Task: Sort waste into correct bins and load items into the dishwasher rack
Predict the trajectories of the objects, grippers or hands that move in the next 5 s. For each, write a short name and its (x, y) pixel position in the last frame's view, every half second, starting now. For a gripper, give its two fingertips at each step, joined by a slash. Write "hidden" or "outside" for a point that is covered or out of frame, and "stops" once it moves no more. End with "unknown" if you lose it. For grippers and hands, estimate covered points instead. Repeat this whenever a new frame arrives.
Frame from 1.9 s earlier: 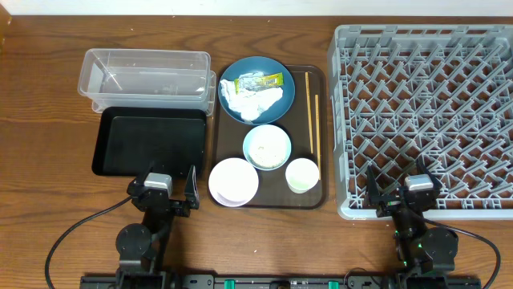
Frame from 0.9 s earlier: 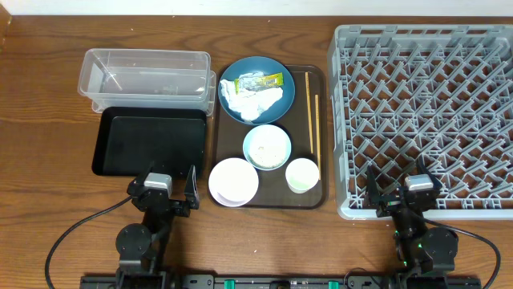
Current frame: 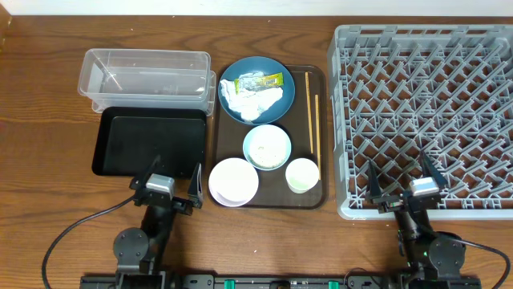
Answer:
crumpled white napkin: (251, 97) (251, 97) (251, 97) (251, 98) (251, 99) (251, 100) (215, 89) (179, 79) stops
yellow-green wrapper: (259, 82) (259, 82) (259, 82) (259, 82) (259, 82) (259, 82) hidden hidden hidden (133, 88) (133, 88)
robot's left gripper: (159, 156)/(197, 164) (168, 114)/(206, 125) (221, 83)/(254, 100) (245, 70)/(270, 89) (248, 86)/(270, 103) (259, 92)/(260, 93) (214, 30)/(215, 30) (157, 52)/(158, 52) (150, 62)/(167, 57) (177, 88)/(198, 86) (258, 140)/(276, 144)
robot's right gripper: (370, 161)/(418, 152) (371, 132)/(421, 116) (360, 104)/(403, 88) (352, 114)/(390, 100) (351, 118)/(390, 104) stops

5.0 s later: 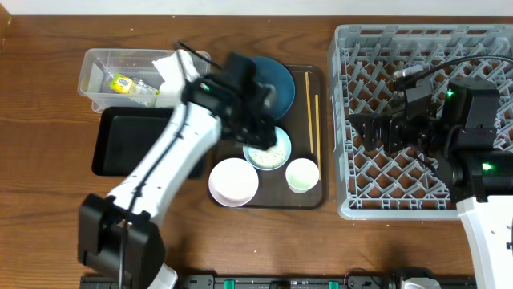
white cup: (302, 175) (302, 175) (303, 175) (303, 170) (291, 144) (286, 125) (290, 118) (288, 114) (304, 98) (344, 111) (378, 143)
robot's left gripper: (258, 140)/(276, 144) (276, 158)/(294, 162) (281, 165)/(290, 167) (291, 172)/(296, 173) (279, 159)/(280, 159) (270, 121)/(270, 121) (273, 115)/(273, 115) (271, 113)/(271, 113) (270, 114)/(274, 113) (236, 121)/(249, 120) (225, 121)/(239, 120)
robot's right gripper: (351, 117)/(390, 104) (351, 119)/(390, 106) (351, 120)/(389, 107) (351, 120)/(389, 107) (354, 117)/(391, 108) (330, 117)/(345, 103) (309, 135)/(310, 108) (294, 132)/(293, 111) (304, 116)/(307, 102) (362, 118)/(382, 121) (371, 146)/(396, 148)

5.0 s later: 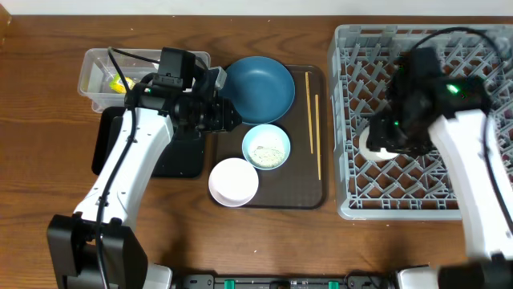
white cup: (378, 143) (373, 147) (369, 152) stops
light blue bowl: (266, 147) (266, 147) (266, 147) (266, 147) (266, 147) (266, 147) (266, 147) (271, 148) (277, 149) stops
leftover rice: (267, 151) (267, 151) (267, 151) (267, 151) (267, 151) (267, 151) (267, 151) (271, 153) (277, 155) stops
robot's left gripper: (225, 121)/(239, 120) (225, 122)/(239, 121) (224, 123)/(239, 122) (224, 123)/(239, 122) (224, 123)/(239, 123) (218, 115)/(233, 117) (202, 112)/(221, 115) (201, 114)/(221, 117) (201, 114)/(221, 117) (203, 115)/(222, 118) (266, 135)/(284, 141)
robot's right gripper: (371, 146)/(396, 148) (367, 154)/(390, 156) (357, 154)/(396, 155) (356, 128)/(394, 129) (303, 95)/(335, 90) (289, 116)/(317, 111) (283, 136)/(302, 133) (287, 151)/(301, 150) (300, 156)/(312, 155) (299, 150)/(313, 148) (347, 97)/(374, 101)

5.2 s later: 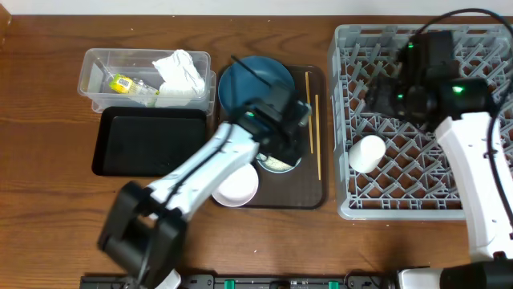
light blue bowl: (278, 150) (278, 150) (278, 150) hidden (247, 130) (204, 127) (175, 129) (167, 127) (163, 121) (149, 121) (151, 120)
leftover rice: (278, 156) hidden hidden hidden hidden (200, 132) (163, 143) (154, 151) (159, 150) stops
robot's left gripper: (285, 147)/(302, 154) (295, 156)/(310, 165) (300, 158)/(308, 163) (300, 160)/(301, 160) (279, 136)/(280, 136) (213, 114)/(214, 114) (173, 121)/(174, 120) (160, 113)/(160, 113) (151, 110)/(151, 110) (135, 109)/(135, 108) (134, 110)/(134, 109)

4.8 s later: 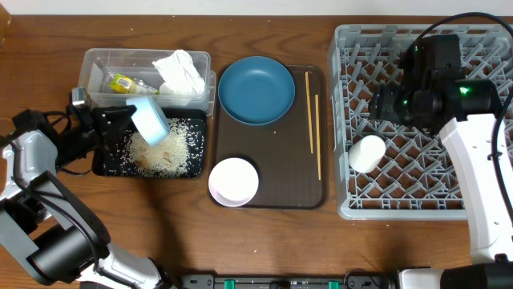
light blue bowl: (148, 120) (154, 121) (224, 126) (294, 131) (288, 143) (281, 156) (281, 156) (281, 155) (281, 155) (282, 155) (343, 94)
robot's left gripper: (136, 109)/(135, 109) (142, 110)/(142, 109) (235, 127)/(236, 127) (295, 153)/(296, 153) (290, 158)/(299, 164) (255, 161)/(268, 165) (244, 166)/(260, 168) (220, 151)/(237, 150) (191, 138)/(211, 134) (184, 140)/(216, 134) (183, 140)/(218, 134)
robot's right gripper: (371, 106)/(401, 111) (371, 106)/(401, 111) (371, 106)/(401, 111) (371, 106)/(401, 111) (371, 106)/(401, 111) (367, 107)/(397, 111) (356, 107)/(386, 110) (308, 119)/(334, 116) (291, 149)/(308, 145) (304, 154)/(304, 154) (376, 93)/(376, 93)

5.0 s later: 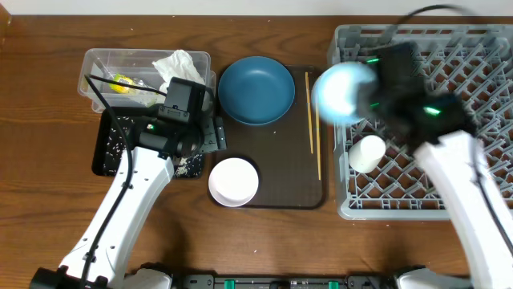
light blue bowl: (343, 94) (407, 11) (382, 36) (375, 47) (366, 57) (364, 62) (362, 66) stops
pale pink bowl: (233, 182) (233, 182) (233, 182) (233, 182) (233, 182) (233, 182) (233, 182) (233, 182) (236, 175) (291, 139) (360, 98)
robot's right gripper: (376, 93)/(376, 93) (442, 17)/(442, 17) (398, 35)/(398, 35) (399, 48)/(399, 48) (366, 63)/(380, 58) (349, 65)/(386, 57) (285, 94)/(319, 91) (243, 157)/(264, 156) (258, 173)/(258, 173) (282, 141)/(282, 141) (429, 96)/(429, 96)

